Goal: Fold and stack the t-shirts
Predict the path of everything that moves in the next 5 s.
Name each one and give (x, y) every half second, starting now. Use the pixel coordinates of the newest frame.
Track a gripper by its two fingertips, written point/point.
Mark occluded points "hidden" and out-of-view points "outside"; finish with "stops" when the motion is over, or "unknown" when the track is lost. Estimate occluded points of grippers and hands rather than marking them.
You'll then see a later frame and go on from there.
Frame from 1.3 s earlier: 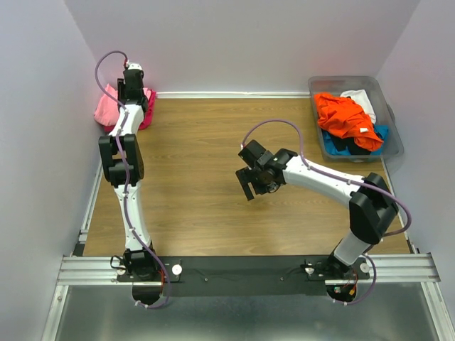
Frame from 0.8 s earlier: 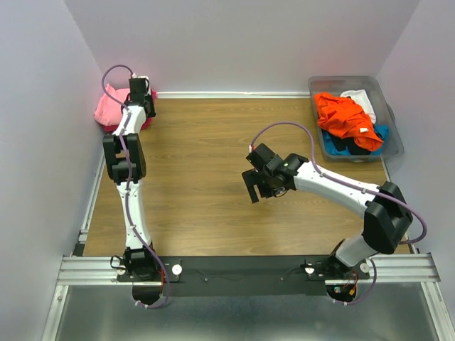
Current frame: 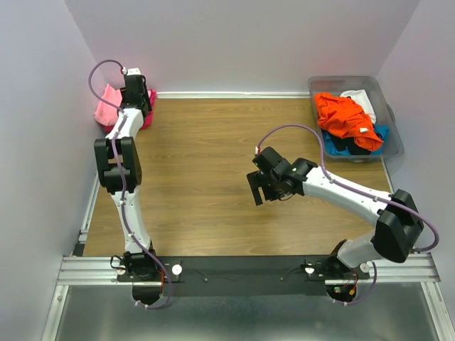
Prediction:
folded light pink t-shirt: (122, 107) (122, 107) (122, 107) (122, 107) (122, 107) (122, 107) (122, 107) (123, 107) (127, 108) (131, 109) (132, 109)
folded magenta t-shirt: (129, 110) (129, 110) (129, 110) (129, 110) (129, 110) (129, 110) (129, 110) (131, 110) (135, 111) stops
robot's left gripper: (132, 108)/(144, 105) (131, 114)/(143, 113) (139, 118)/(141, 118) (147, 119)/(148, 119) (145, 123)/(156, 121) (130, 113)/(142, 113) (135, 115)/(146, 116) (142, 116)/(142, 116) (155, 117)/(155, 117) (143, 114)/(157, 114) (132, 121)/(144, 113)
robot's right gripper: (256, 201)/(278, 194) (256, 201)/(277, 194) (256, 201)/(277, 194) (256, 201)/(277, 194) (256, 200)/(277, 194) (255, 200)/(277, 194) (255, 201)/(277, 194) (255, 201)/(277, 194) (254, 200)/(276, 193) (253, 197)/(274, 190) (257, 187)/(279, 181)

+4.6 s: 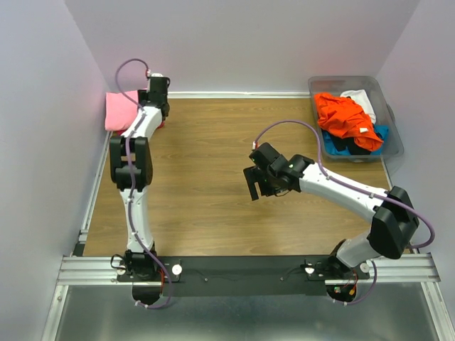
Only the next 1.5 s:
robot's left gripper: (141, 113)/(156, 111) (136, 128)/(148, 119) (144, 113)/(164, 108) (104, 145)/(132, 134)
robot's right gripper: (253, 196)/(274, 189) (260, 182)/(283, 177) (293, 144)/(321, 148) (337, 136)/(366, 149)

